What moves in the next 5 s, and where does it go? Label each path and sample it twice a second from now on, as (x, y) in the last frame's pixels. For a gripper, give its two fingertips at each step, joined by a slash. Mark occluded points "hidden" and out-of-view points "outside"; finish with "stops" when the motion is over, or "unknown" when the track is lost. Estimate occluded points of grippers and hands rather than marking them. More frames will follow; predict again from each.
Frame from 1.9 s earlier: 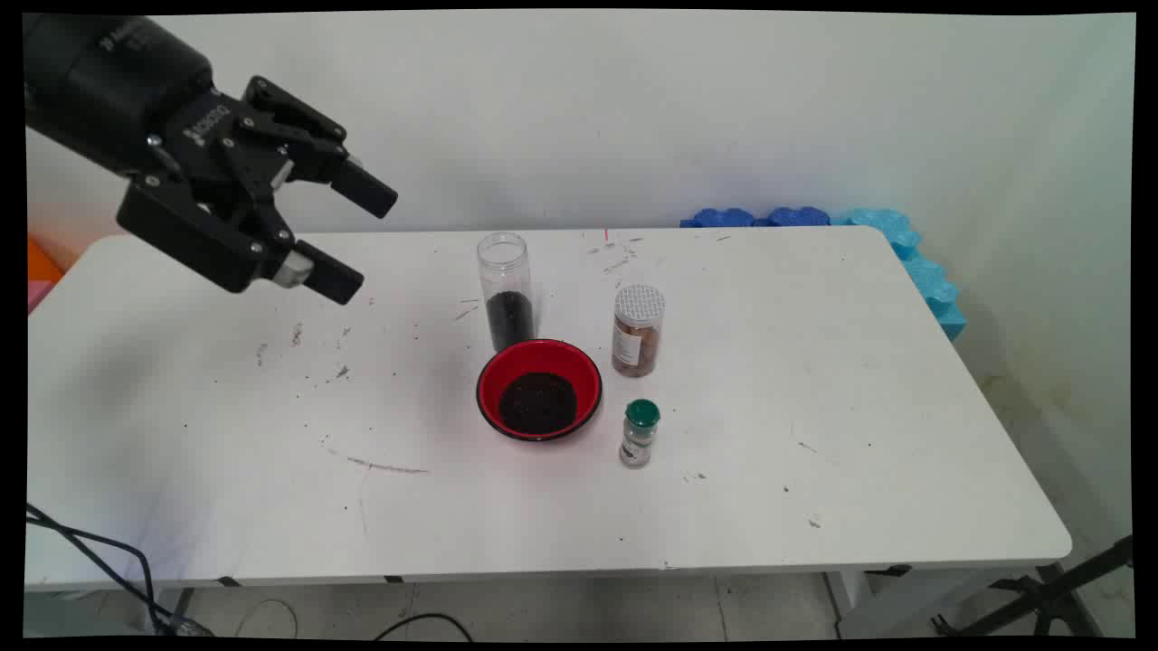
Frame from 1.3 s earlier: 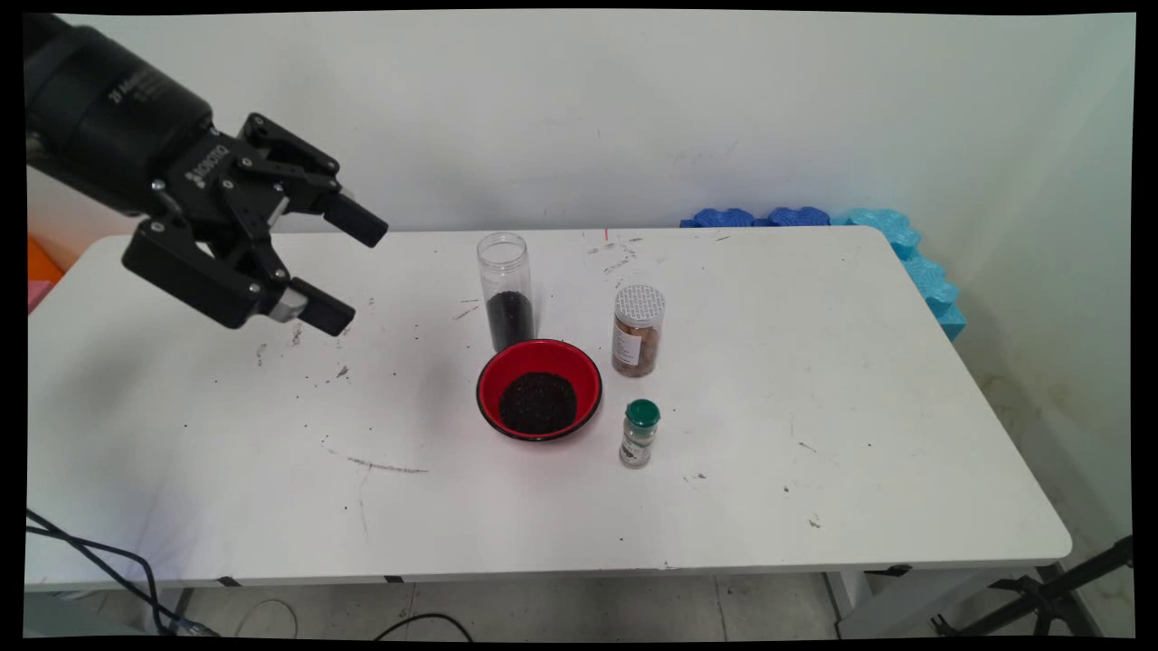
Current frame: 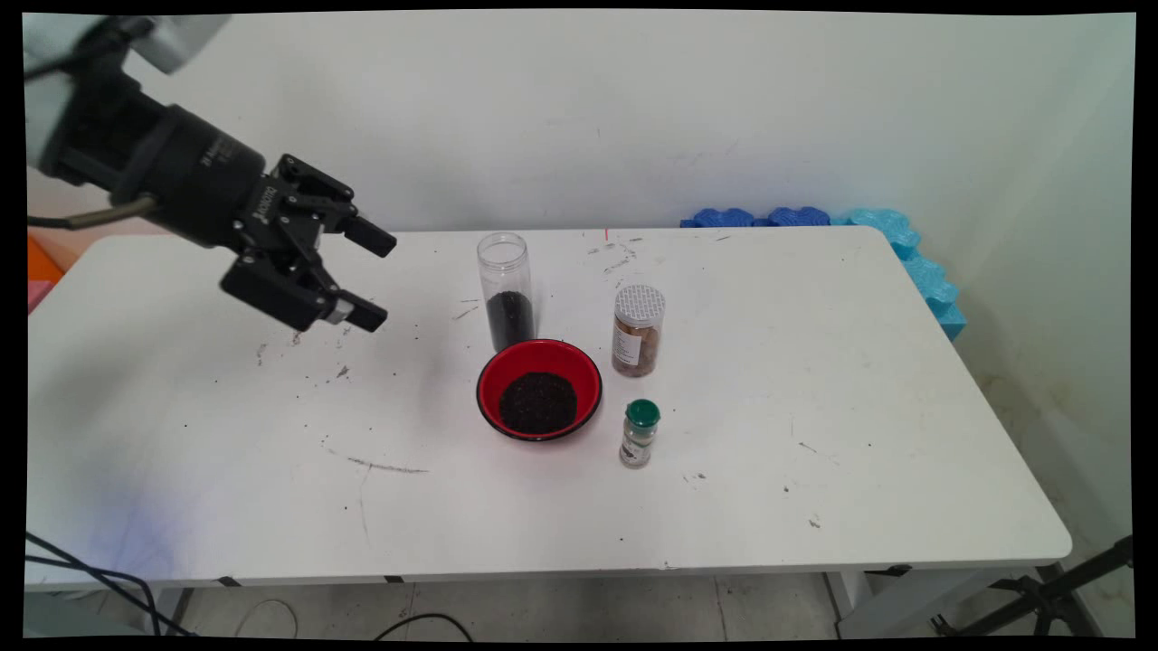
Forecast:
clear jar of black grains: (507, 293) (507, 293) (507, 293) (507, 293) (507, 293) (507, 293) (507, 292) (507, 286) (496, 275) (452, 266) (406, 278)
black two-finger gripper: (380, 322)/(391, 248) (399, 310)/(393, 244) (424, 303)/(408, 245) (451, 296)/(424, 246) (487, 297)/(456, 251) (506, 298)/(475, 256) (519, 297)/(490, 259) (524, 288)/(500, 257) (513, 277)/(491, 245) (468, 268)/(449, 232) (420, 280)/(403, 239)

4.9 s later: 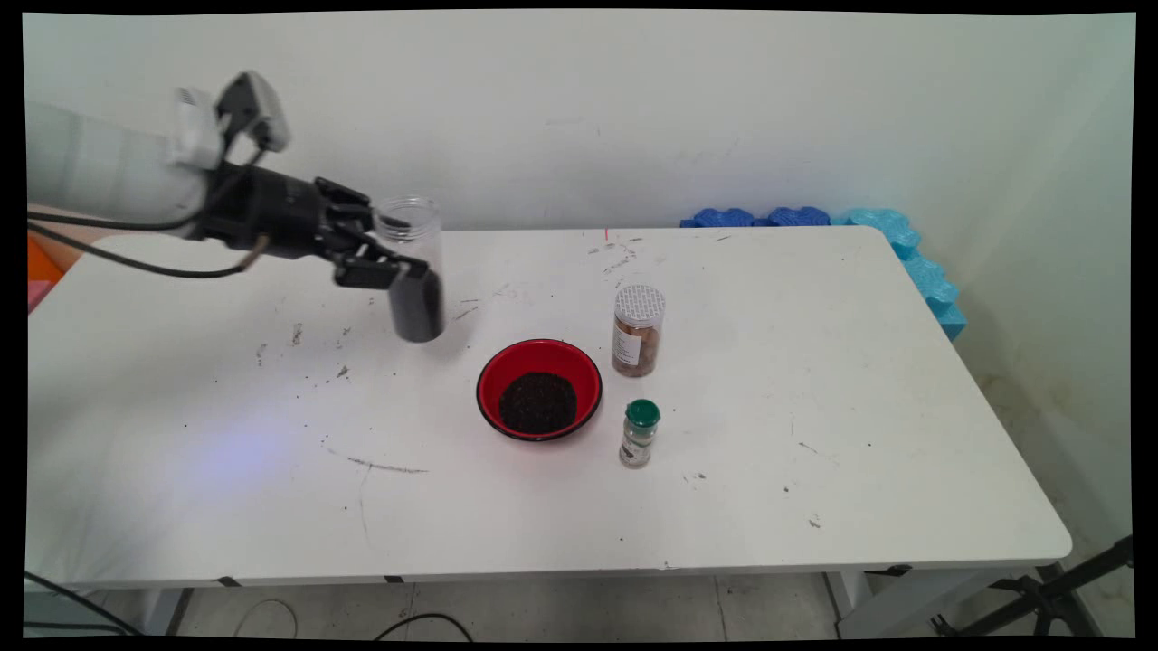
clear jar of black grains: (413, 268) (387, 306) (405, 339) (440, 368) (462, 395) (473, 424) (481, 448) (480, 457) (481, 444) (492, 430) (517, 419)
black two-finger gripper: (427, 269)/(409, 230) (400, 309)/(387, 264) (418, 341)/(407, 294) (454, 367)/(441, 320) (479, 389)/(464, 345) (493, 410)/(475, 370) (504, 425)/(484, 393) (503, 422)/(483, 408) (502, 402)/(472, 409) (509, 382)/(465, 404) (526, 364)/(473, 398)

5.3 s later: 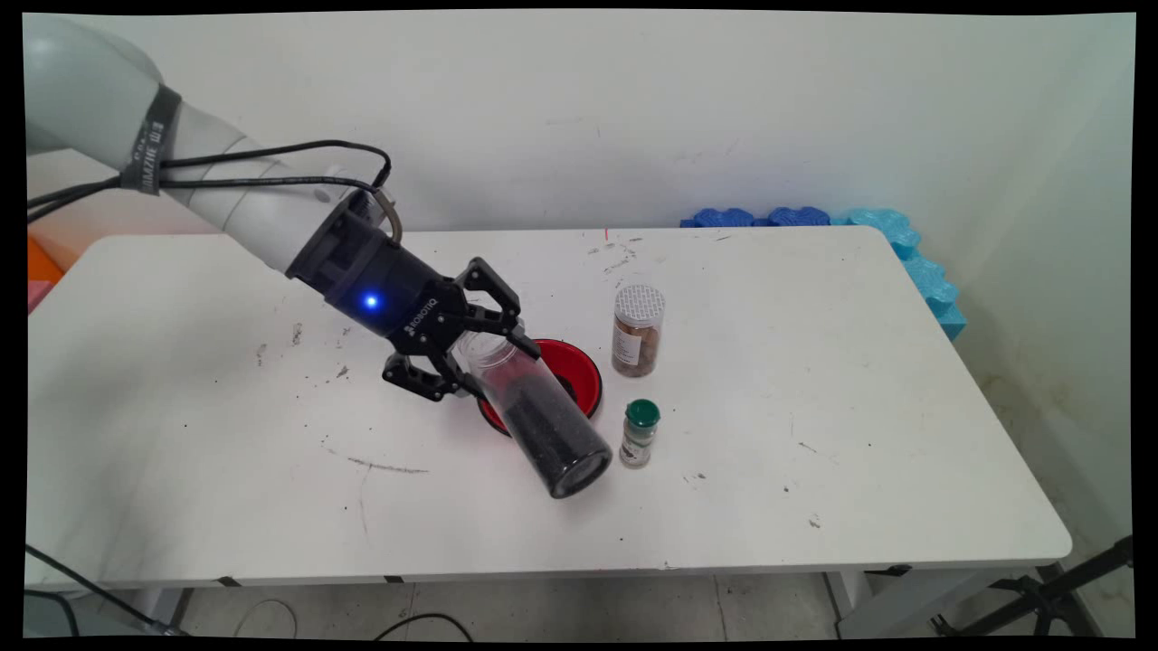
clear jar of black grains: (534, 412) (554, 404) (576, 390) (595, 374) (605, 363) (611, 355) (616, 343) (624, 332) (630, 321) (628, 320) (621, 330)
black two-finger gripper: (537, 353)/(483, 396) (551, 351)/(499, 399) (568, 343)/(515, 394) (582, 333)/(533, 389) (588, 326)/(545, 384) (591, 320)/(555, 380) (595, 314)/(565, 372) (600, 305)/(575, 363) (604, 297)/(581, 356) stops

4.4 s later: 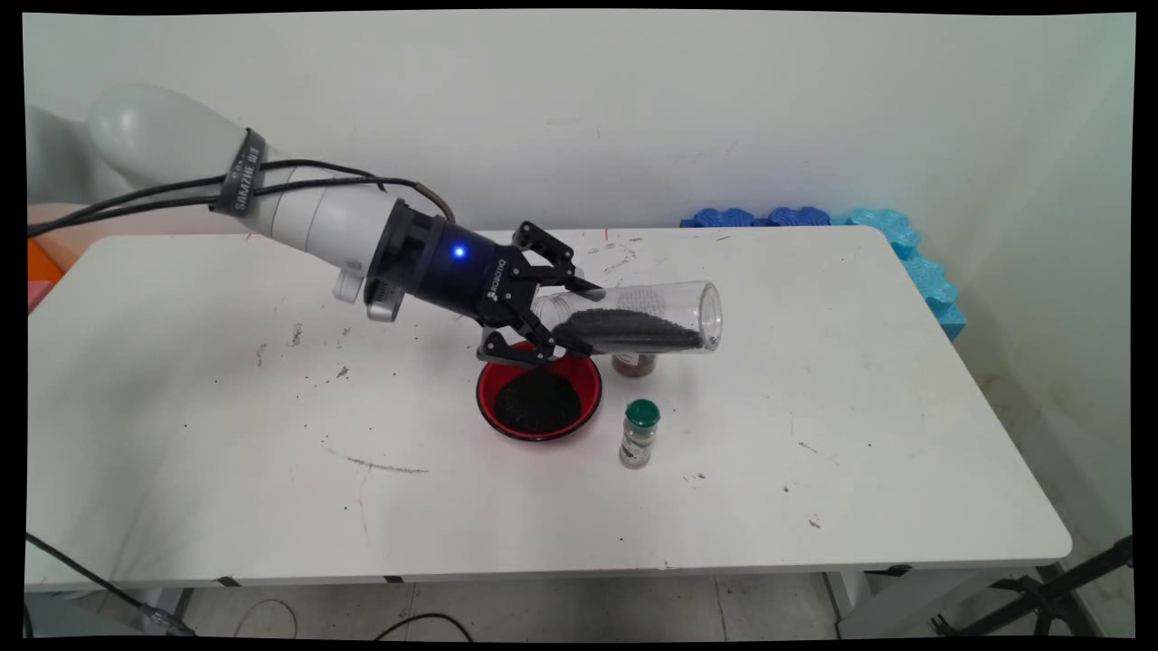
clear jar of black grains: (630, 318) (622, 328) (615, 337) (610, 338) (609, 322) (608, 306) (602, 282) (592, 255) (583, 236) (578, 205) (571, 187)
black two-finger gripper: (604, 295)/(581, 354) (604, 296)/(575, 354) (603, 297)/(569, 353) (603, 291)/(565, 343) (605, 269)/(565, 313) (607, 247)/(566, 283) (607, 228)/(569, 255) (605, 220)/(577, 232) (600, 212)/(582, 207) (596, 192)/(578, 173) (587, 184)/(570, 156)

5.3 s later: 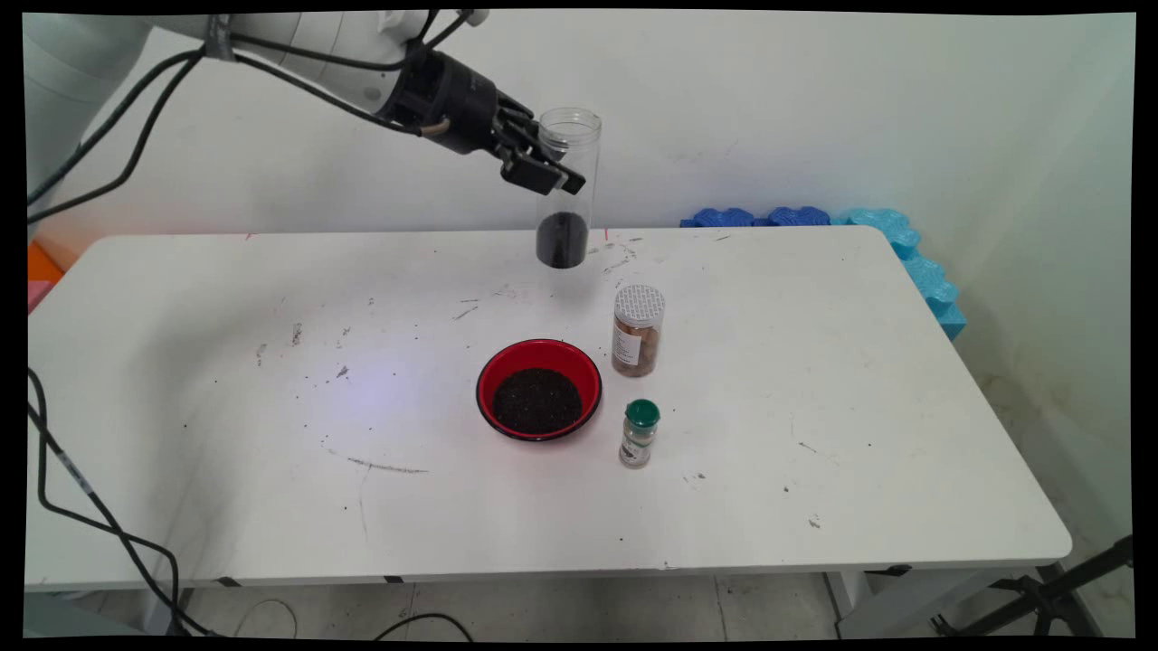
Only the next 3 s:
clear jar of black grains: (565, 186) (549, 208) (542, 232) (537, 254) (537, 271) (537, 282) (536, 288)
black two-finger gripper: (581, 186)/(563, 157) (566, 207)/(547, 178) (557, 229)/(540, 200) (552, 251)/(535, 221) (552, 268)/(534, 237) (552, 279)/(534, 245) (552, 286)/(530, 244)

